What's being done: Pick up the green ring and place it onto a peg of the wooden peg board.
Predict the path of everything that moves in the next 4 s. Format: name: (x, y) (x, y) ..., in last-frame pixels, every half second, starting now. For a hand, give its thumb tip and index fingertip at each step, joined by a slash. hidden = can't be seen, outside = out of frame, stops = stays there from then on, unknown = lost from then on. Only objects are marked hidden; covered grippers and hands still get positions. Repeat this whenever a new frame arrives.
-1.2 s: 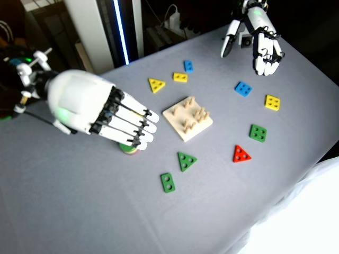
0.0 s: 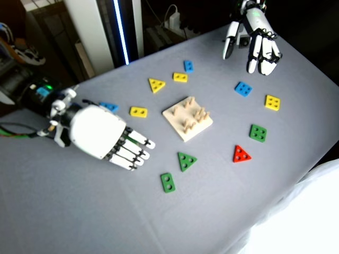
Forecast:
green ring: (128, 146) hidden hidden hidden hidden hidden hidden hidden (176, 112)
left robot hand: (117, 132)/(154, 147) (120, 138)/(144, 149) (134, 129)/(153, 134) (158, 110)/(177, 111) (167, 105)/(183, 105) (169, 105)/(187, 104) (162, 98)/(189, 94) (155, 90)/(192, 84) (148, 83)/(194, 75)
right robot hand: (225, 58)/(251, 72) (225, 58)/(252, 72) (226, 58)/(252, 72) (226, 58)/(252, 72) (226, 58)/(254, 70) (227, 59)/(253, 71) (231, 56)/(258, 66) (234, 52)/(263, 61) (238, 48)/(269, 55)

